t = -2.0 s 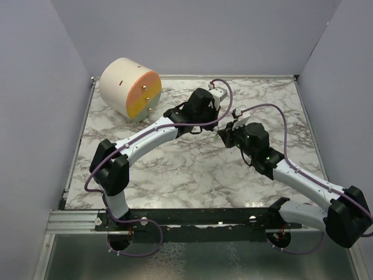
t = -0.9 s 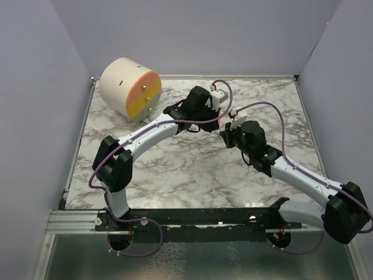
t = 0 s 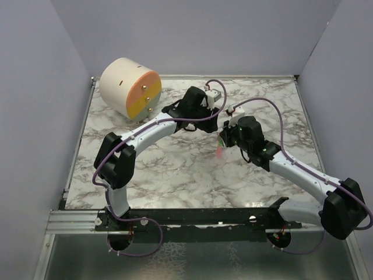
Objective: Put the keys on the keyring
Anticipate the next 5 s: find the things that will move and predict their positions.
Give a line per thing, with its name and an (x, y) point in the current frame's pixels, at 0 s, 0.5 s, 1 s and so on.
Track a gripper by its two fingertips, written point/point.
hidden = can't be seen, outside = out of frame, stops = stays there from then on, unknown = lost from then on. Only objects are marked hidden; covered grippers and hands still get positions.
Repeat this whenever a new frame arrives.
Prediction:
keyring with pink strap: (220, 150) (216, 147) (212, 145) (211, 134) (213, 130) (213, 131) (213, 134) stops
key with green tag: (220, 141) (220, 143) (218, 143) (216, 134) (219, 129) (219, 130) (219, 133) stops
robot's left gripper: (209, 124)/(217, 129) (194, 132)/(202, 135) (196, 124)/(204, 130) (200, 125)/(208, 133) (199, 122)/(206, 133) (208, 122)/(212, 131) (212, 120)/(215, 128) (213, 122)/(215, 127) (214, 125)/(215, 125) stops
robot's right gripper: (220, 133)/(221, 133) (219, 135)/(220, 135) (216, 135)/(217, 134) (213, 126)/(214, 125) (216, 122)/(216, 122) (217, 123)/(217, 123) (216, 126)/(217, 125) stops

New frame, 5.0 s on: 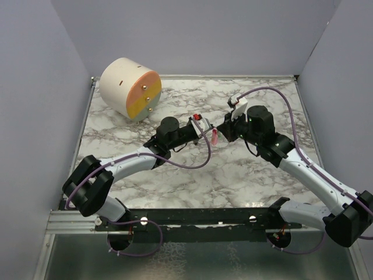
key with green tag: (221, 135) hidden hidden (216, 134) (216, 135) (216, 136) (216, 139) (215, 139) (215, 140) hidden hidden
robot's left gripper: (213, 125)/(214, 126) (210, 122)/(210, 123) (209, 123)/(209, 123) (193, 113)/(202, 122) (199, 117)/(207, 129) (206, 124)/(211, 137) (210, 123)/(213, 133) (211, 126)/(213, 132) (213, 129)/(213, 131) stops

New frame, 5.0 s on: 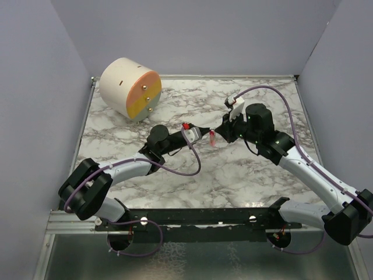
robot's left gripper: (211, 129)/(211, 129) (209, 126)/(209, 126) (209, 124)/(209, 125) (191, 115)/(201, 125) (199, 118)/(207, 130) (208, 124)/(212, 132) (213, 127)/(215, 133) (214, 129)/(214, 130) (213, 129)/(213, 129) (211, 129)/(211, 129) (210, 129)/(210, 129)

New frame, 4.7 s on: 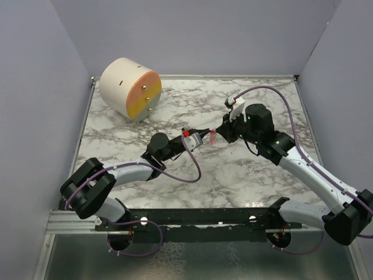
keyring with pink strap: (212, 136) (211, 136) (210, 135) stops
key with green tag: hidden hidden (212, 136) (211, 133) (210, 130) (210, 128) (213, 130) stops
robot's right gripper: (217, 129)/(218, 129) (216, 127)/(217, 127) (217, 127)/(217, 127) (217, 127)/(217, 127) (219, 129)/(227, 124) (214, 135)/(223, 129) (212, 133)/(220, 127) (213, 132)/(219, 128) (213, 132)/(218, 128) stops

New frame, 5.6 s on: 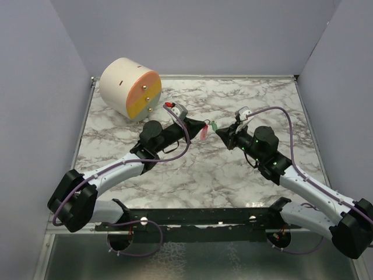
keyring with pink strap: (205, 131) (205, 132) (206, 130) (208, 132) (216, 130) (218, 132) (215, 135) (215, 135) (210, 134) (191, 137) (185, 135)
key with green tag: (214, 126) (215, 126) (217, 125) (219, 125) (220, 121) (221, 121) (221, 124) (217, 126) (213, 125) (197, 124) (189, 126)
robot's left gripper: (205, 122)/(205, 122) (205, 123)/(205, 124) (206, 122)/(206, 122) (205, 121)/(208, 124) (197, 116)/(206, 124) (193, 121)/(202, 128) (191, 121)/(200, 128) (189, 121)/(199, 128) (187, 121)/(197, 128) (180, 119)/(191, 126) (178, 119)/(188, 125)
robot's right gripper: (217, 130)/(218, 129) (219, 129)/(220, 129) (222, 128)/(222, 128) (223, 129)/(223, 128) (225, 126)/(225, 126) (225, 123)/(225, 123) (226, 128)/(226, 128) (222, 129)/(222, 129) (223, 127)/(223, 127) (197, 131)/(197, 130) (191, 130)/(192, 130)

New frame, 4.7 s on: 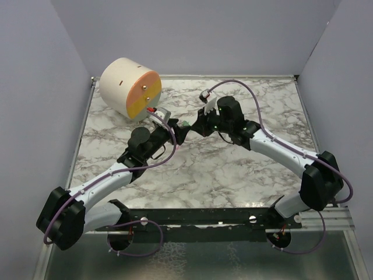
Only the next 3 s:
keyring with pink strap: (179, 139) (190, 132) (199, 132) (203, 127) (206, 127) stops
key with green tag: (186, 124) (192, 127) (205, 125) (216, 121) (226, 133) stops
robot's left gripper: (179, 119)/(190, 125) (176, 119)/(187, 125) (176, 119)/(187, 126) (177, 121)/(188, 127) (177, 122)/(189, 128) (170, 119)/(189, 123) (161, 115)/(180, 117)
robot's right gripper: (191, 128)/(192, 127) (196, 130)/(196, 130) (208, 127)/(208, 127) (217, 123)/(218, 123) (222, 127)/(235, 127) (240, 121)/(260, 126) (254, 119)/(273, 127)

